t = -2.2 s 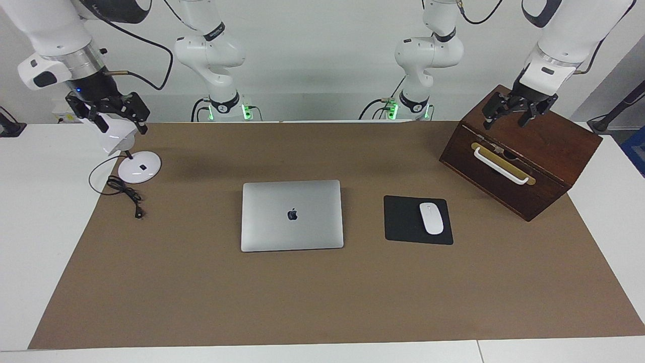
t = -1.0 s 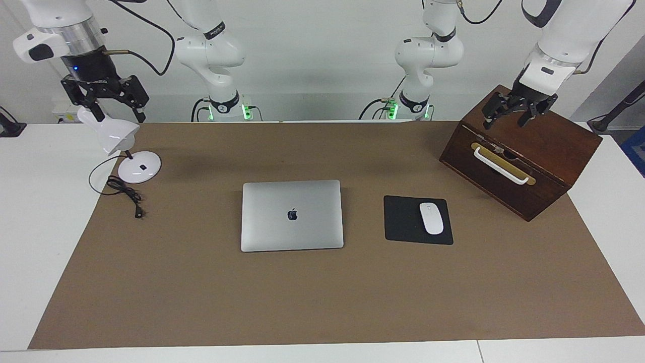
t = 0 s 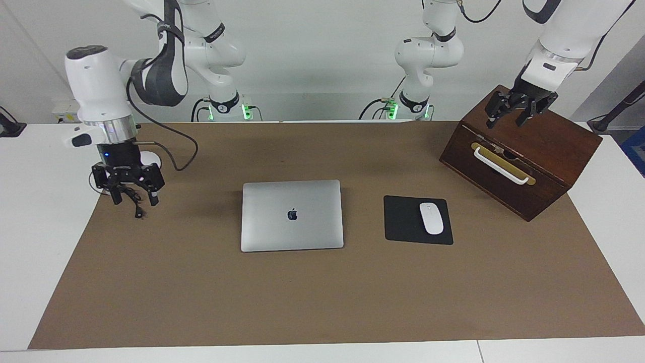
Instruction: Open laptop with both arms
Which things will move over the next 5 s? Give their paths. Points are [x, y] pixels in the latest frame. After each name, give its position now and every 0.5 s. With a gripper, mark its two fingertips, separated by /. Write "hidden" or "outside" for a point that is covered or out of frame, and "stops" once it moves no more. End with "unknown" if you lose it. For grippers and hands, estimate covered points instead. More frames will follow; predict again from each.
robot's left gripper: [490, 125]/[519, 123] [503, 129]/[505, 128] [491, 137]/[491, 137] [441, 150]/[441, 150] [399, 149]/[399, 149] [370, 153]/[370, 153] [346, 166]/[346, 167] [341, 171]/[341, 171] [339, 174]/[340, 174] [335, 179]/[335, 179] [333, 185]/[333, 185]
robot's right gripper: [120, 203]/[154, 204] [197, 210]/[218, 209] [248, 194]/[258, 195] [269, 184]/[280, 183] [278, 181]/[290, 180] [288, 178]/[300, 176] [288, 178]/[300, 175] [278, 178]/[293, 177] [278, 185]/[294, 185] [285, 185]/[302, 185] [293, 180]/[309, 179]

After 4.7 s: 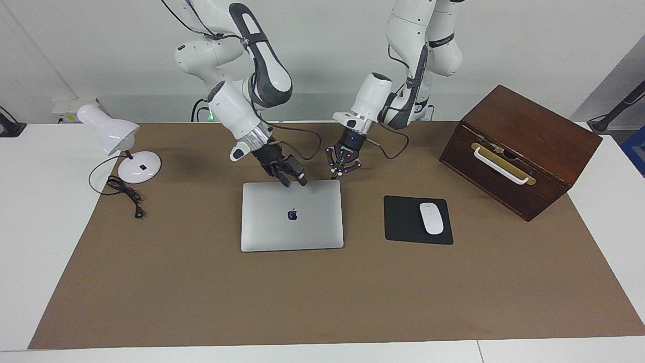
robot's left gripper: [333, 181]/[333, 181] [336, 187]/[336, 187] [333, 194]/[334, 194] stops
robot's right gripper: [287, 184]/[304, 184] [294, 179]/[310, 178] [294, 178]/[310, 177] [295, 176]/[312, 176] [293, 178]/[310, 178] [293, 179]/[310, 179] [293, 181]/[310, 181] [295, 182]/[312, 182] [295, 183]/[312, 183] [299, 184]/[316, 183] [301, 186]/[318, 185]

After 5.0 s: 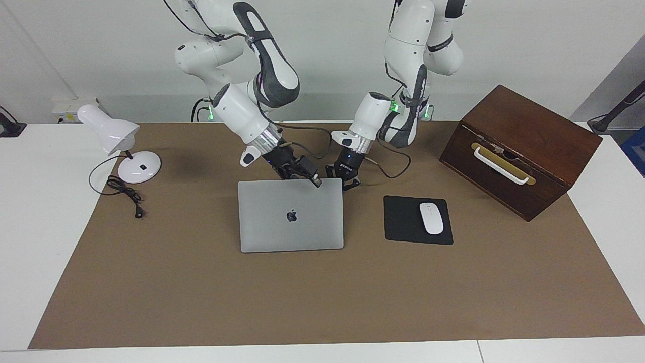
robot's right gripper: [301, 186]/[319, 185] [307, 190]/[327, 189] [301, 195]/[322, 194] [290, 203]/[312, 202] [282, 211]/[306, 209] [269, 219]/[295, 218] [252, 220]/[279, 220] [232, 214]/[261, 213] [192, 205]/[226, 203] [109, 182]/[148, 180] [124, 182]/[160, 179]

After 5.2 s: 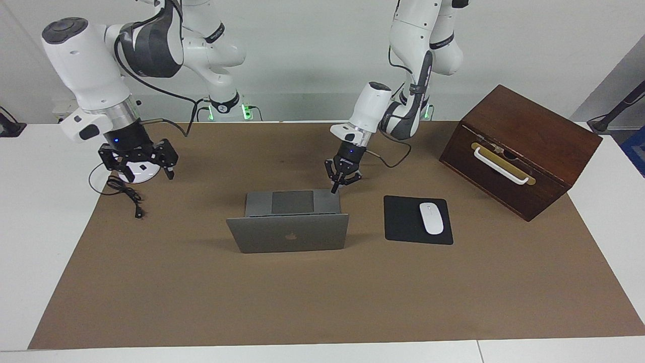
robot's left gripper: [333, 193]/[333, 193] [343, 182]/[344, 182] [363, 169]/[363, 169] [397, 160]/[397, 160] [454, 146]/[454, 146] [481, 138]/[507, 139] [495, 132]/[530, 131] [508, 126]/[543, 124] [509, 139]/[544, 138] [495, 140]/[528, 139] [494, 140]/[527, 138]
robot's right gripper: [134, 180]/[170, 177] [129, 170]/[166, 167] stops

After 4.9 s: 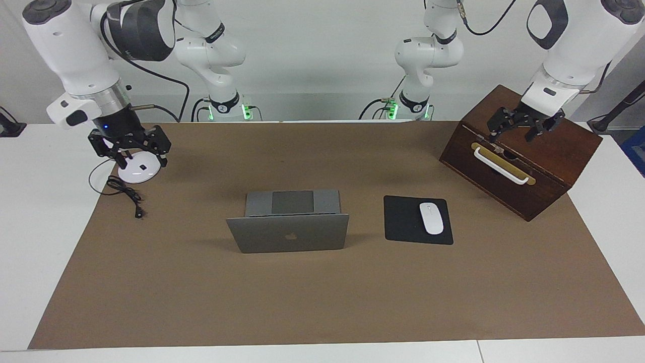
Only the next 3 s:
robot's right gripper: [126, 167]/[163, 165] [124, 167]/[161, 165] [124, 165]/[161, 163] [129, 158]/[164, 156] [134, 150]/[169, 148] stops

